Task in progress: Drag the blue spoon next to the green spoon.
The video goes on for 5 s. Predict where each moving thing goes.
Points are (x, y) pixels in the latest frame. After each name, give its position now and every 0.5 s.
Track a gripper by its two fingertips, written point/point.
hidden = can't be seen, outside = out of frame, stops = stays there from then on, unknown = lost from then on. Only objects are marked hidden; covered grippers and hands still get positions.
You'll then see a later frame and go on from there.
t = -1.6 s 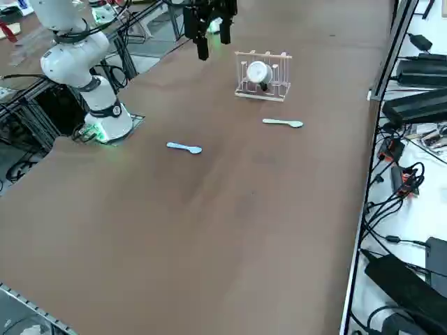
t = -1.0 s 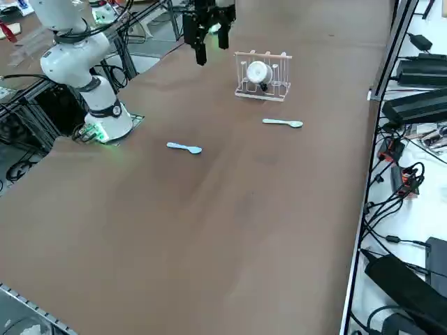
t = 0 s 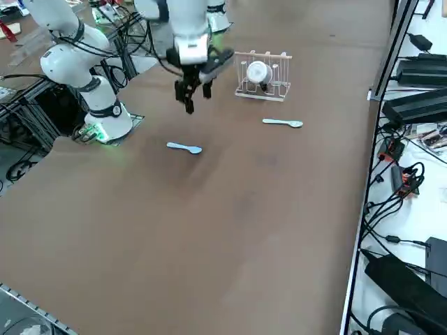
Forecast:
gripper: (190, 113)/(208, 99) (191, 135)/(202, 119) (188, 151)/(198, 135) (182, 155)/(193, 140) (180, 155)/(190, 140) (179, 156)/(189, 142) (181, 155)/(188, 145) (182, 153)/(187, 146) (183, 152)/(186, 147) (184, 150)/(186, 148) (187, 150)/(188, 147)

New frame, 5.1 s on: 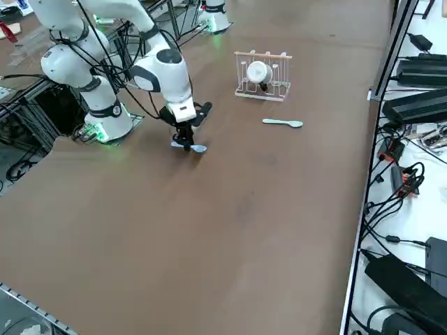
blue spoon: (190, 147) (204, 133) (219, 120) (236, 113) (256, 114) (276, 115) (279, 122) (281, 129) (284, 135) (281, 134) (279, 133)
gripper: (189, 149)/(190, 147) (197, 139)/(199, 136) (213, 124)/(215, 121) (237, 110)/(239, 107) (259, 107)/(261, 105) (274, 118)/(275, 116) (284, 122)/(285, 120) (287, 133)/(288, 130) (283, 138)/(284, 135) (280, 135)/(281, 133) (277, 136)/(280, 132)

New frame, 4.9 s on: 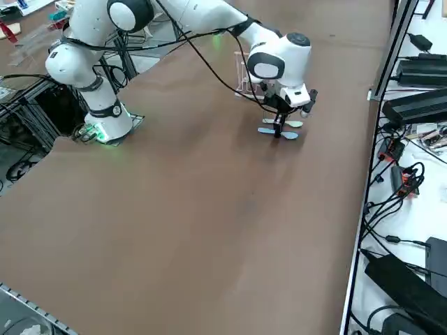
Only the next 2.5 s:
gripper: (278, 136)/(279, 133) (282, 134)/(289, 121) (288, 105)/(298, 89) (278, 85)/(293, 68) (238, 69)/(261, 52) (207, 55)/(233, 40)

